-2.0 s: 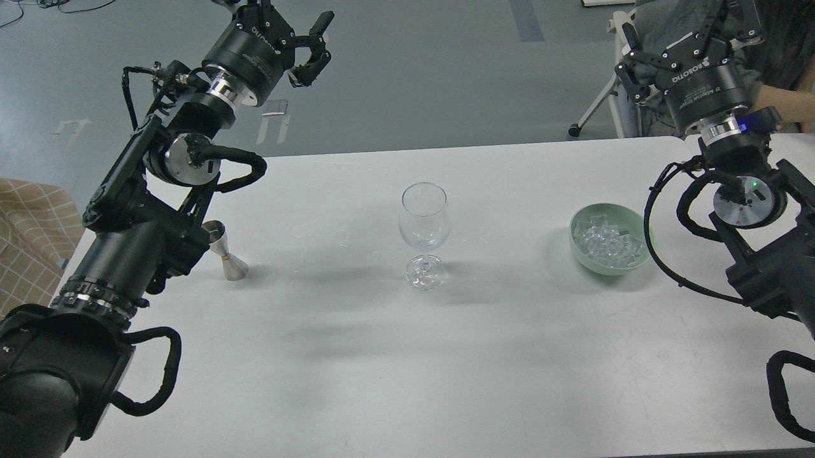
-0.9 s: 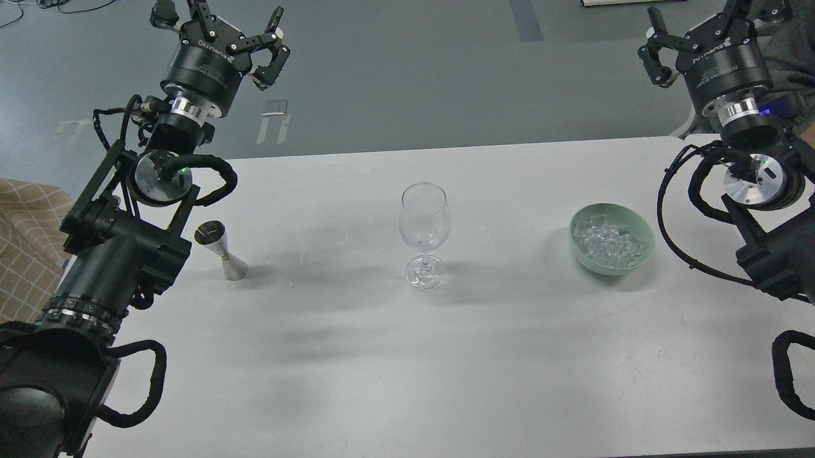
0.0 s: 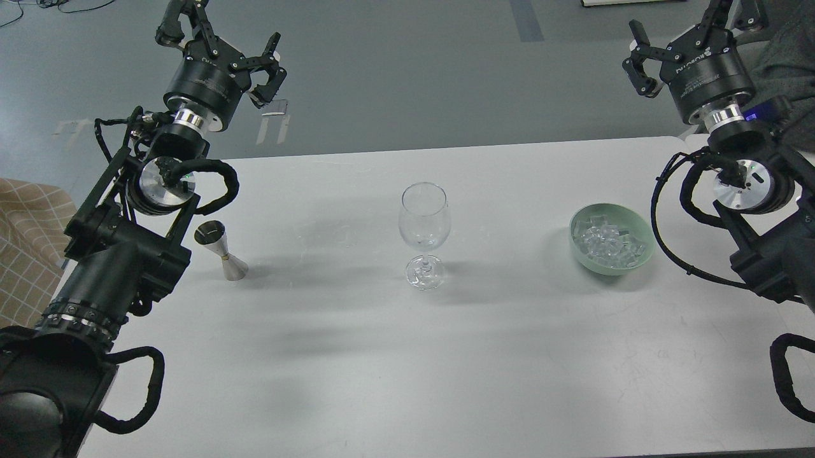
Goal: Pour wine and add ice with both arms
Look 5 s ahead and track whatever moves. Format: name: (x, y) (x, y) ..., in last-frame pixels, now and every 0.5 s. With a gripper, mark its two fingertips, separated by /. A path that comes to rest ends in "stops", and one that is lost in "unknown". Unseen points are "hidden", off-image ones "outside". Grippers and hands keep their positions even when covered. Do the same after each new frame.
metal jigger: (223, 251) (223, 251) (223, 251) (223, 251) (223, 251) (223, 250) (224, 245) (225, 242) (226, 242) (229, 240) (245, 228)
robot's left gripper: outside/(272, 31) outside/(274, 39) (162, 60)/(225, 98) (109, 171)/(178, 197) (153, 239)/(216, 260) (182, 261)/(237, 278) (207, 246)/(259, 262) (204, 243)/(255, 257) (207, 221)/(254, 234) (226, 215)/(248, 221) (249, 219)/(249, 219)
robot's right gripper: outside/(637, 21) outside/(637, 21) outside/(637, 23) outside/(637, 27) outside/(627, 35) outside/(626, 34) outside/(626, 36) outside/(627, 37) outside/(630, 41) stops

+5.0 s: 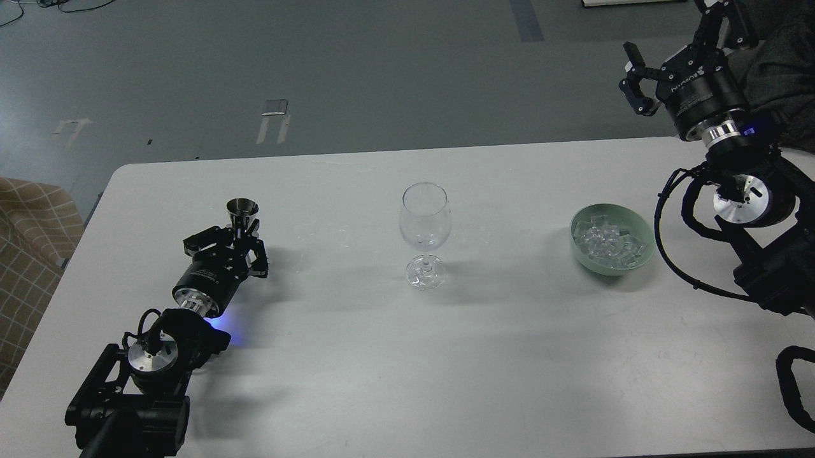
metal jigger: (244, 229) (248, 194) (277, 141) (331, 164) (365, 178) (375, 192) (373, 190) (368, 186) (365, 183) stops
robot's left gripper: (248, 219)/(248, 219) (255, 186)/(255, 186) (287, 129)/(287, 129) (348, 159)/(348, 159) (379, 169)/(379, 169) (386, 182)/(386, 182) (383, 179)/(383, 179) (373, 175)/(373, 175) (372, 170)/(372, 170) (375, 168)/(375, 168) (374, 163)/(374, 163)
robot's right gripper: outside/(631, 43) outside/(633, 43) outside/(634, 46) outside/(634, 48) (695, 0)/(634, 51) (695, 3)/(634, 54) (694, 9)/(634, 58) stops

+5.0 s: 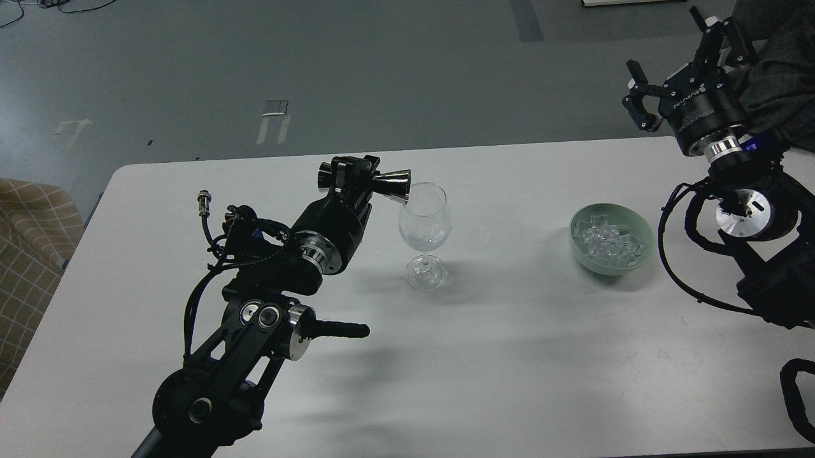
metal jigger: (365, 179) (367, 179) (371, 171) (347, 147) (246, 175) (251, 239) (251, 251) (248, 251) stops
robot's left gripper: (374, 163)/(374, 163) (375, 162)/(375, 162) (378, 156)/(378, 156) (349, 122)/(349, 122) (256, 178)/(256, 178) (247, 228)/(263, 234) (240, 226)/(269, 236) (228, 223)/(278, 242) (205, 231)/(256, 251) (163, 261)/(215, 286) (15, 121)/(81, 166)
robot's right gripper: (694, 12)/(634, 62) (694, 16)/(634, 65) (693, 21)/(634, 70) (692, 28)/(633, 76) (689, 28)/(631, 76) (691, 33)/(633, 80) (689, 34)/(632, 81) (689, 34)/(631, 81) (688, 34)/(631, 81) (690, 33)/(633, 80) (674, 27)/(630, 82)

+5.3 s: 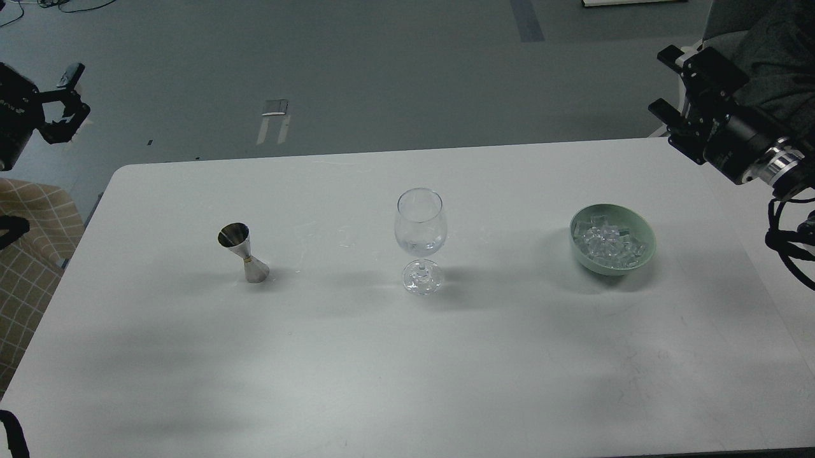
clear ice cube: (605, 230) (605, 230) (605, 230) (605, 230) (605, 230) (605, 230) (607, 228) (609, 228) (640, 197) (605, 125) (539, 42)
robot's left gripper: outside/(69, 59) outside/(124, 11) outside/(133, 11) outside/(135, 13) outside/(135, 13) outside/(135, 10) outside/(134, 10) outside/(133, 11) outside/(133, 9) outside/(134, 5) outside/(142, 8)
robot's right gripper: (664, 56)/(654, 104) (636, 192)/(679, 183) (603, 228)/(631, 218) (587, 229)/(615, 219) (587, 241)/(614, 230) (591, 236)/(614, 228) (594, 237)/(613, 230) (600, 238)/(611, 234) (619, 221)/(622, 220) (671, 87)/(675, 85) (534, 56)/(537, 52)

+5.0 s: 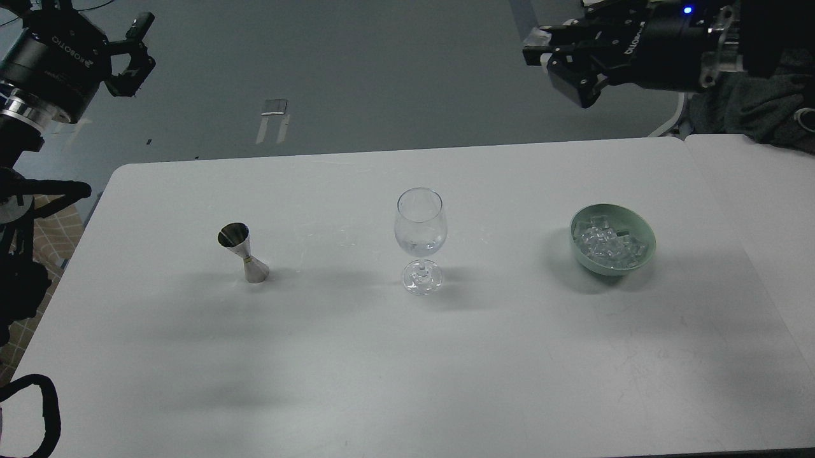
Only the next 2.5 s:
clear ice cube: (537, 39) (459, 119) (426, 178) (416, 190) (419, 239) (419, 244)
robot's left gripper: outside/(142, 8) outside/(151, 11) outside/(163, 15) outside/(163, 14) stops
robot's right gripper: (529, 58)/(533, 53) (444, 187)/(445, 182) (425, 205)/(427, 198) (416, 211)/(423, 188) (414, 217)/(426, 182) (418, 116)/(443, 85)

